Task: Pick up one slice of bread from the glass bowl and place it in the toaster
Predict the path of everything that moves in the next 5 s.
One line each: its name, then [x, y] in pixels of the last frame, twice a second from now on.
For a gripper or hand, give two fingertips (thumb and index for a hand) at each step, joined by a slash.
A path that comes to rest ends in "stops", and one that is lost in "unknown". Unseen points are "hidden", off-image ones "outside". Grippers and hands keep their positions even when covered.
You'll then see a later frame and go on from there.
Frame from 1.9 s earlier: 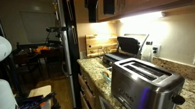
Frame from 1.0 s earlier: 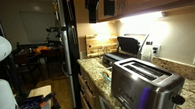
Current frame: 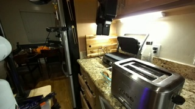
human hand: outside outside [26, 64]/[24, 67] [30, 62]/[28, 65] [32, 61]/[30, 64] stops
gripper: [105, 36]/[99, 35] [104, 42]/[103, 41] [100, 42]/[103, 41] [100, 47]/[105, 45] [102, 53]/[107, 50] [102, 57]/[107, 54] [100, 60]/[105, 57] [99, 62]/[105, 59] [99, 65]/[105, 62] [100, 69]/[106, 65] [100, 72]/[106, 69]

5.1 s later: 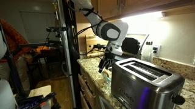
slice of bread: [106, 75] [106, 75] [106, 75] [107, 75] [107, 75] [109, 73] [111, 70] [114, 64] [116, 57] [118, 51] [122, 51]
gripper: [100, 72]/[106, 69] [101, 74]/[107, 71] [103, 74]/[109, 71] [103, 75]/[108, 73] [105, 75]/[107, 74] [108, 71]/[109, 71] [112, 68]/[113, 67] [114, 63]/[114, 63] [115, 55]/[116, 55] [117, 49]/[118, 49] [120, 48]/[121, 48]

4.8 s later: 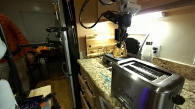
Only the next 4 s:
slice of bread: [120, 51] [124, 52] [128, 53] [131, 56] [136, 57] [143, 57] [145, 57] [144, 61] [144, 64]
human hand: [34, 58]/[33, 62] [35, 58]/[33, 61] [36, 57]/[34, 61] [38, 56]/[35, 60] stops
gripper: [119, 48]/[120, 48] [123, 47]/[124, 48] [127, 50]/[128, 50] [129, 53]/[130, 53] [134, 55]/[136, 55] [142, 54]/[143, 54] [143, 54]/[145, 54] [142, 57]/[144, 57] [141, 57]/[145, 57]

